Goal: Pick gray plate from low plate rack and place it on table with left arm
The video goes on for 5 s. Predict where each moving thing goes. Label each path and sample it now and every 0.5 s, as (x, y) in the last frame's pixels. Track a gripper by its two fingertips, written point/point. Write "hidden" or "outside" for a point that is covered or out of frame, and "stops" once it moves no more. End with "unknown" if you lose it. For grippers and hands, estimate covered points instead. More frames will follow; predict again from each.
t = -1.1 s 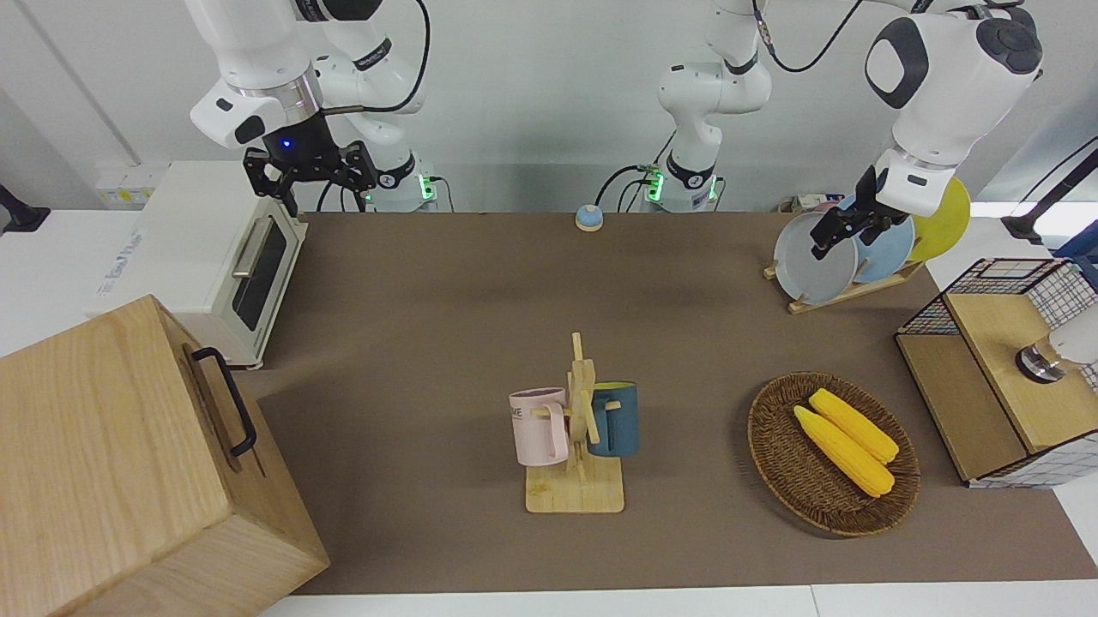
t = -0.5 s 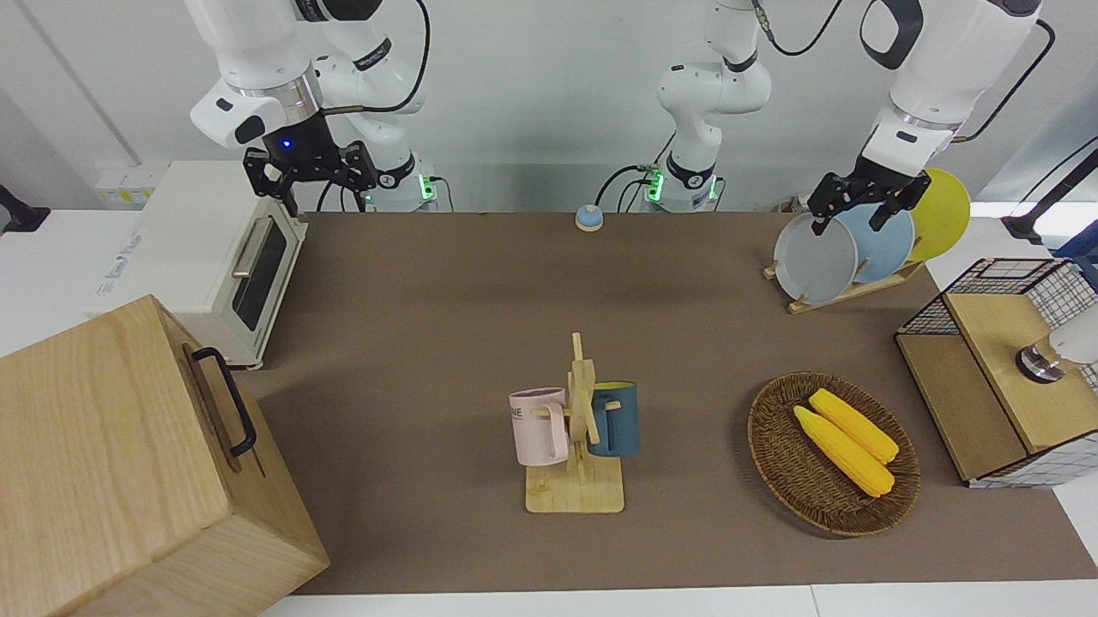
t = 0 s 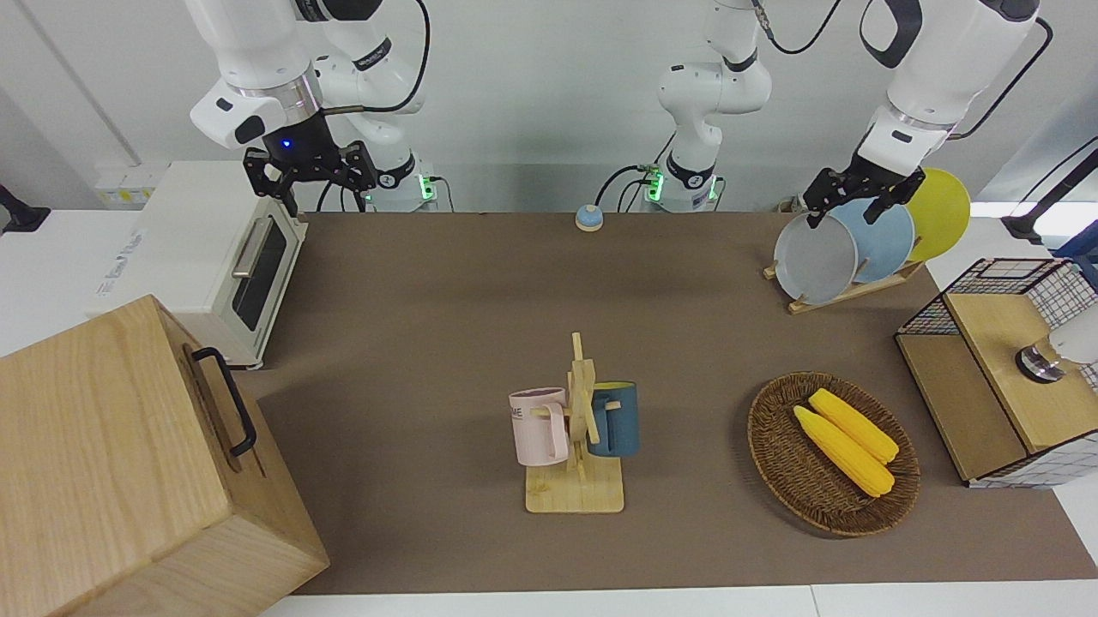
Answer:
gray plate: (815, 259) (815, 259) (815, 259) (815, 259) (815, 259) (815, 259) (816, 257) (822, 252) (830, 245) (810, 247) (789, 249)
right gripper: (812, 226)/(868, 221) (828, 234)/(887, 224) (827, 236)/(886, 226) (831, 237)/(884, 225) (832, 240)/(877, 228) (834, 243)/(864, 234) (842, 238)/(849, 237) (848, 231)/(854, 230) (856, 223)/(861, 221) (838, 224)/(843, 222) (820, 225)/(825, 223)

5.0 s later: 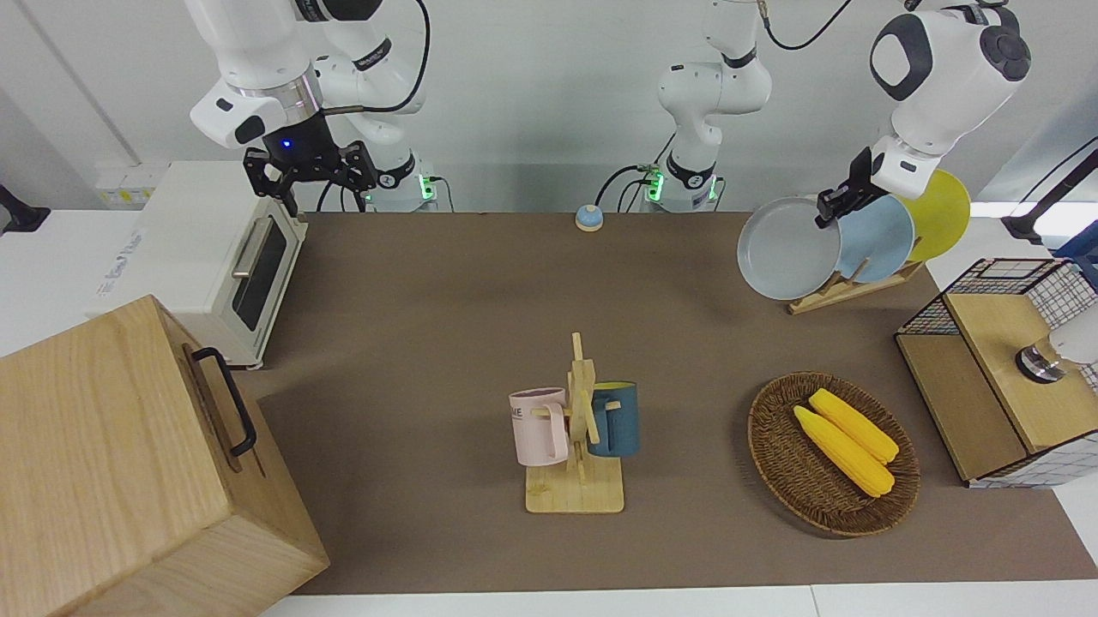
gray plate: (789, 249) (766, 260) (743, 272) (724, 278) (711, 278) (701, 281) (691, 288) stops
right gripper: (820, 225)/(825, 223) (796, 237)/(801, 235) (771, 249)/(776, 247) (752, 258)/(757, 256) (739, 259)/(744, 259) (728, 262)/(733, 265) (718, 266)/(721, 273) (723, 268)/(735, 276) (762, 272)/(805, 265) (799, 246)/(848, 238) (821, 201)/(873, 193)

